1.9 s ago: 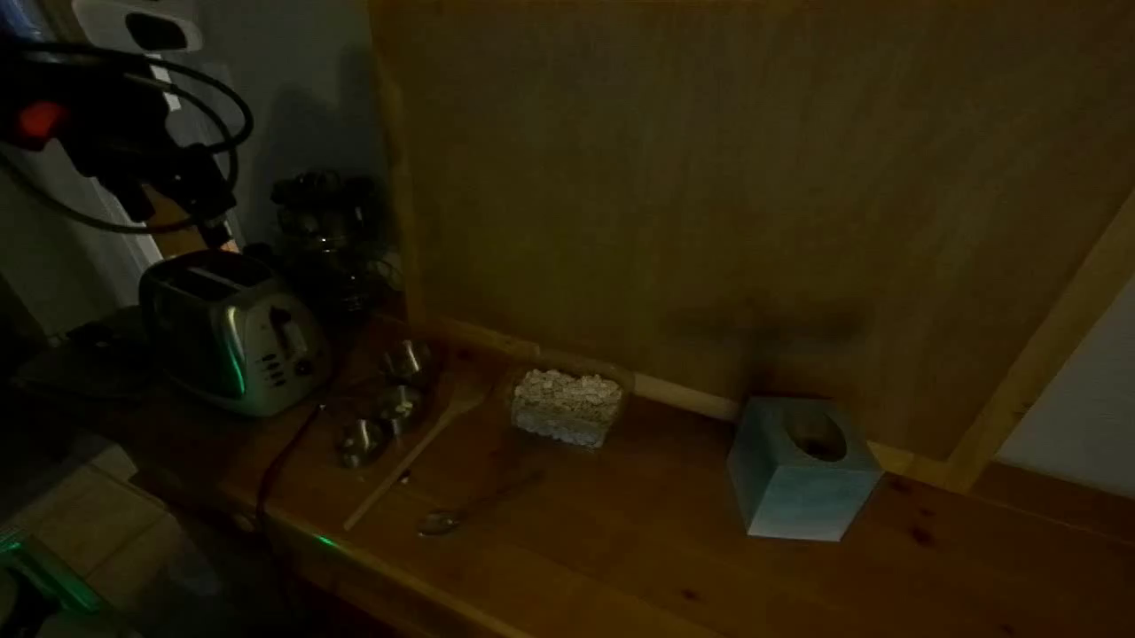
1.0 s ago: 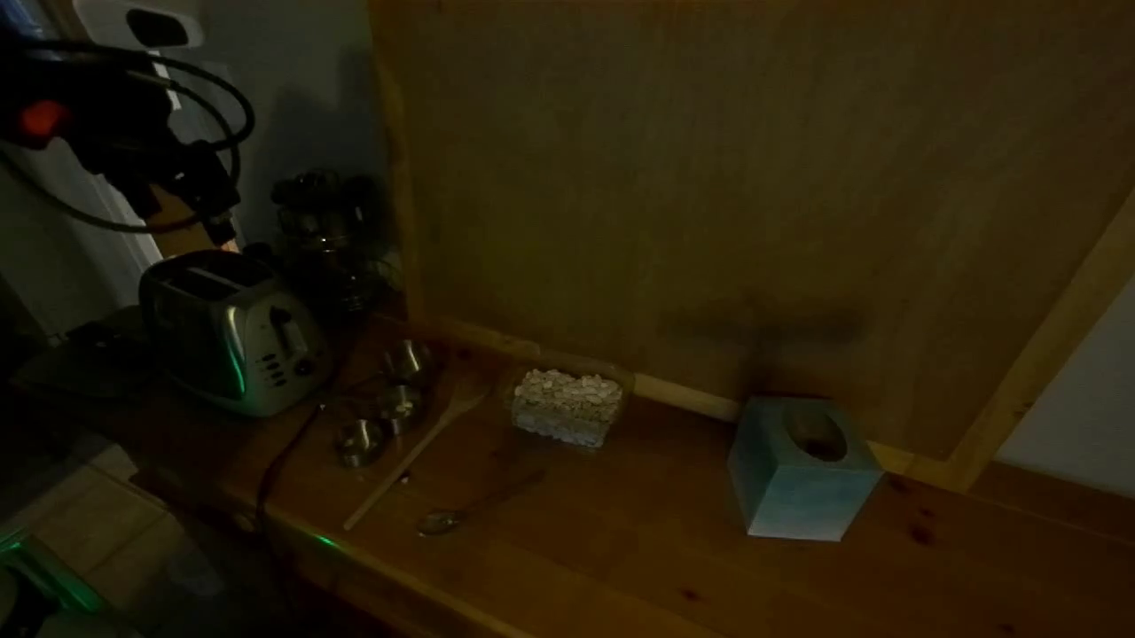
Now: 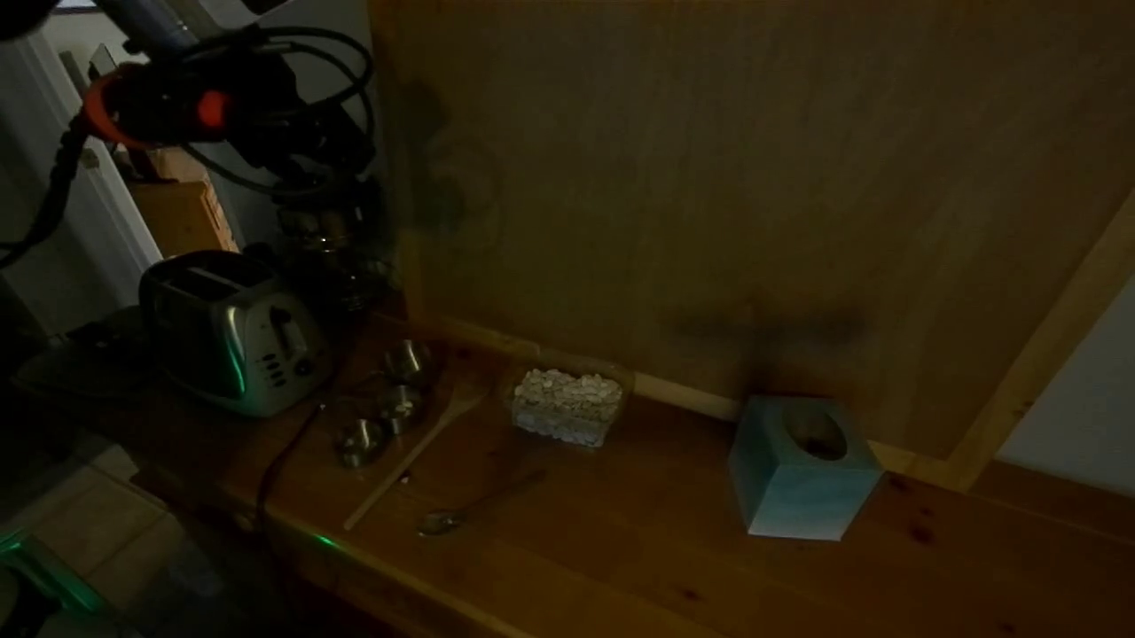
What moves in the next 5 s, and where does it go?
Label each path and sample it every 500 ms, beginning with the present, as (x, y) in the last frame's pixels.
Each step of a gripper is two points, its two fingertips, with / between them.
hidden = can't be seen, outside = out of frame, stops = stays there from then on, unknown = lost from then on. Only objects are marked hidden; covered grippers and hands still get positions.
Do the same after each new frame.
gripper: (377, 197)/(319, 194) (434, 273)/(375, 269) (470, 322)/(408, 314) (478, 345)/(417, 332) (530, 358)/(470, 351) (534, 361)/(474, 354) (556, 371)/(498, 365) (580, 385)/(523, 380) (588, 403)/(552, 398) (591, 410)/(560, 405) (584, 404)/(571, 402)

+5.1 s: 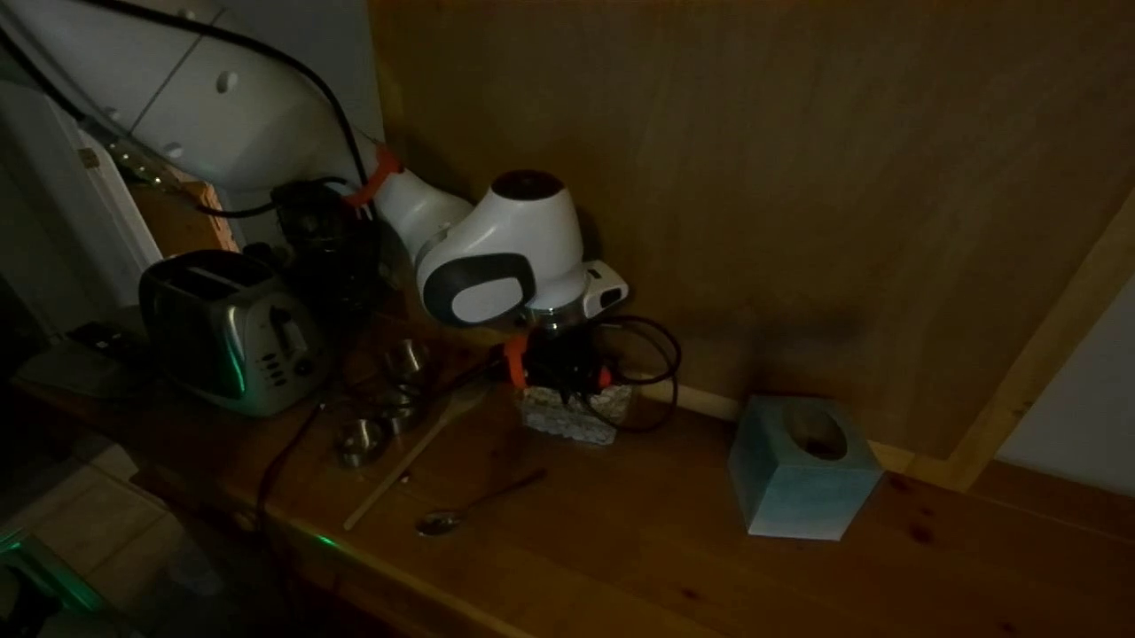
gripper: (587, 403)/(568, 401) (579, 400)/(575, 399) (583, 388)/(578, 387) (579, 374)/(574, 373) (525, 383)/(519, 382) (455, 384)/(451, 382) (433, 381)/(429, 379) (454, 381)/(450, 380) (474, 376)/(469, 375) (484, 381)/(479, 380) (484, 382)/(479, 380)

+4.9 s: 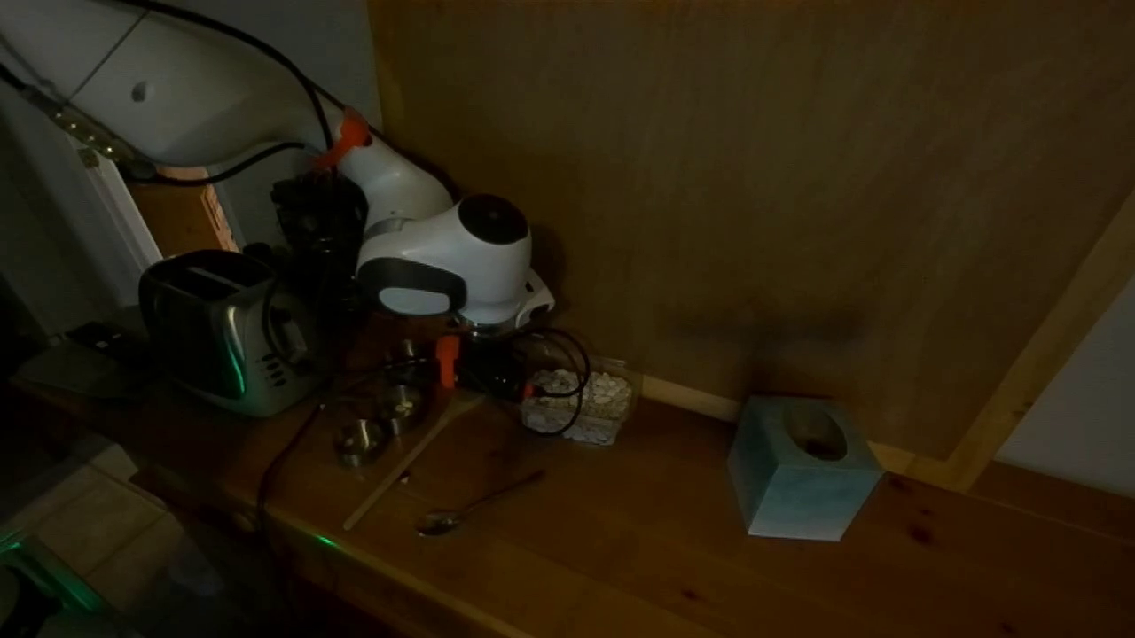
gripper: (484, 382)/(479, 380) (495, 386)/(467, 379) (505, 391)/(450, 378) (490, 436)/(433, 419) (468, 443)/(410, 423) (451, 454)/(395, 430) (460, 441)/(405, 417) (462, 439)/(415, 420) (462, 446)/(406, 423) stops

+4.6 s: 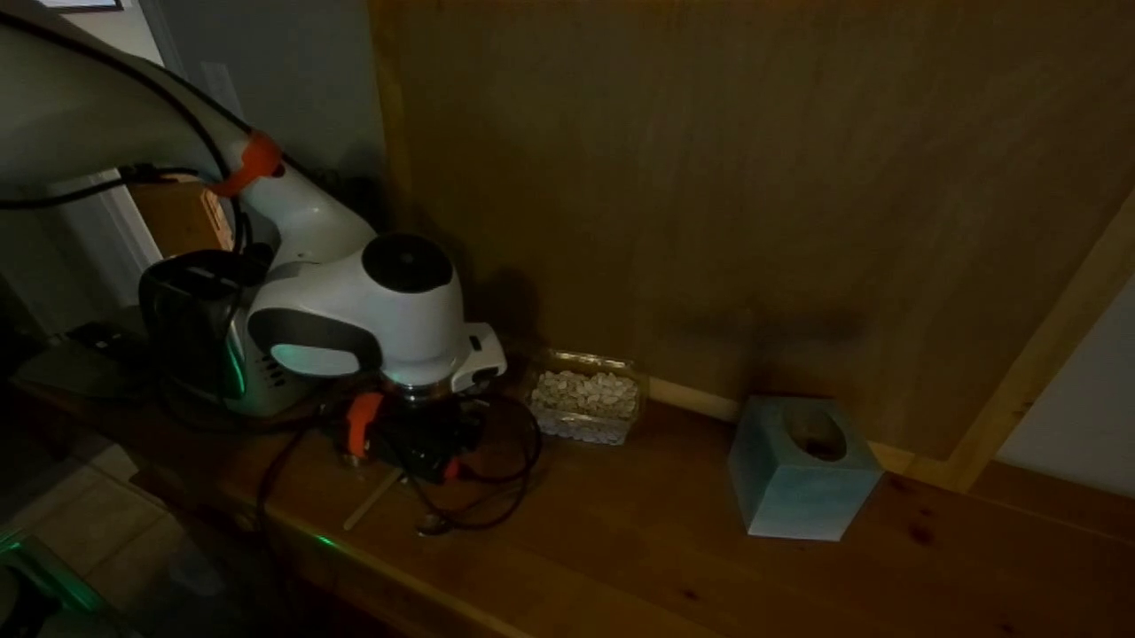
wooden spoon: (424, 443) (424, 443) (424, 443) (424, 444) (431, 447) (440, 449) (446, 442) (437, 433) (420, 422) (407, 408) (409, 403)
gripper: (458, 450)/(412, 431) (467, 449)/(412, 427) (466, 451)/(413, 430) (465, 451)/(419, 432) (460, 442)/(440, 434) (457, 438)/(448, 435) (461, 432)/(453, 429) (455, 419)/(446, 417) (435, 404)/(425, 403) (416, 398)/(406, 399) (419, 397)/(409, 398)

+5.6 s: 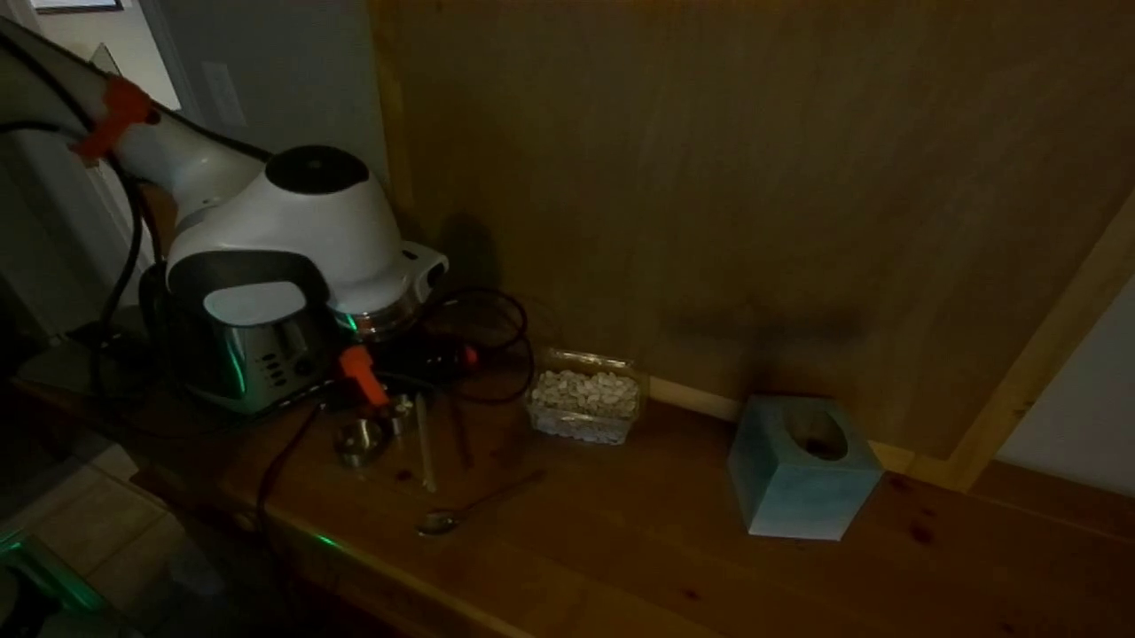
wooden spoon: (419, 393) (420, 377) (422, 362) (427, 349) (433, 340) (439, 331) (444, 324) (448, 320) (453, 318) (455, 328) (451, 335)
gripper: (425, 394)/(416, 397) (416, 389)/(407, 393) (434, 359)/(426, 365) (443, 348)/(436, 354) (450, 339)/(445, 347) (455, 328)/(450, 336) (461, 320)/(457, 329) (464, 318)/(460, 326) (468, 312)/(465, 321) (469, 321)/(466, 330) (458, 331)/(455, 339)

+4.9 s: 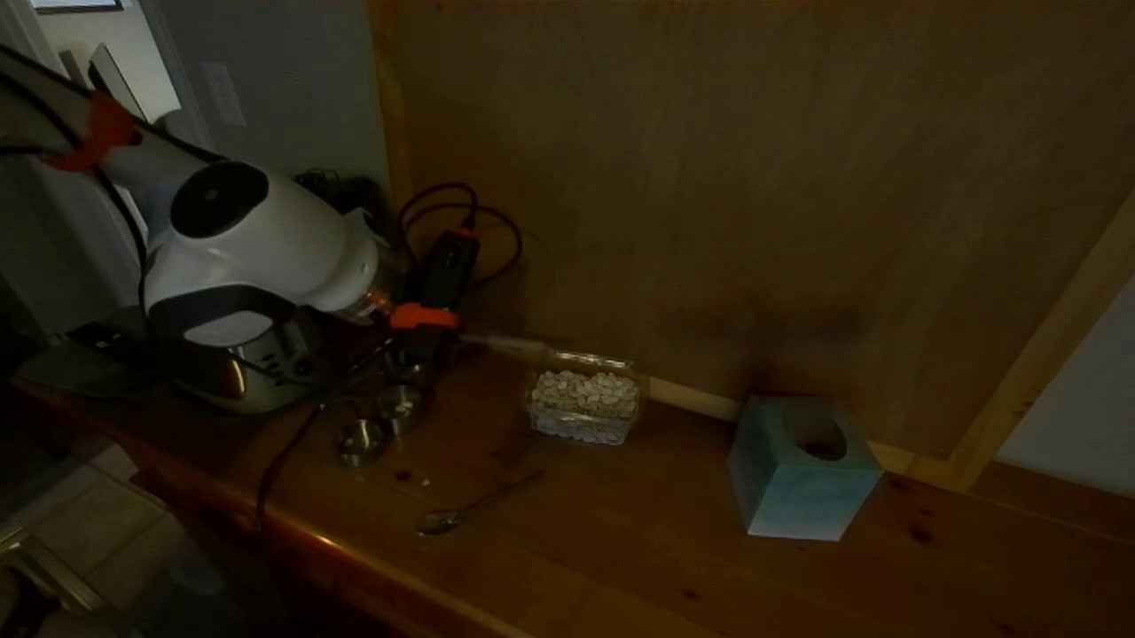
wooden spoon: (450, 335) (452, 333) (454, 327) (455, 318) (459, 315) (463, 322) (466, 331) (461, 329) (463, 314) (461, 308) (459, 303)
gripper: (459, 330)/(456, 339) (459, 325)/(456, 334) (458, 308)/(456, 318) (461, 307)/(459, 316) (463, 310)/(462, 319) (468, 313)/(467, 323) (468, 324)/(468, 333) (460, 324)/(459, 333) (454, 312)/(455, 321) (454, 308)/(456, 317) (447, 302)/(451, 311)

